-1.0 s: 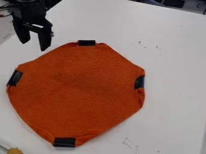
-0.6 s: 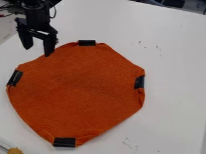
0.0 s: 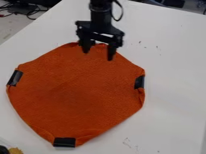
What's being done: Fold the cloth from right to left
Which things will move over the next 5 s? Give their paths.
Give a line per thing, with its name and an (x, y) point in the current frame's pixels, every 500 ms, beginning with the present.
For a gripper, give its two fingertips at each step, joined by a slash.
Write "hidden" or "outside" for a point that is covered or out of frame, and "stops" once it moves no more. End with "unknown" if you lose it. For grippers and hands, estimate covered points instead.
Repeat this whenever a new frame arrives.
orange cloth with black tape: (75, 90) (75, 90) (75, 90) (75, 90) (75, 90) (75, 90) (76, 90) (75, 92) (66, 91) (62, 91) (61, 89)
black robot gripper: (86, 53)/(110, 60) (126, 68)/(151, 74) (136, 80)/(160, 84) (139, 86)/(162, 89) (139, 86)/(156, 88) (140, 85)/(149, 87) (141, 85)/(145, 86) (135, 74)/(139, 75) (108, 60)/(112, 60) (80, 68)/(84, 68) (79, 75)/(82, 74)

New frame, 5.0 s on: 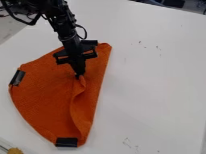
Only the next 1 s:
orange cloth with black tape: (61, 89) (56, 88) (55, 88)
black robot gripper: (79, 75)/(82, 74) (65, 67)/(73, 67) (41, 61)/(64, 63)

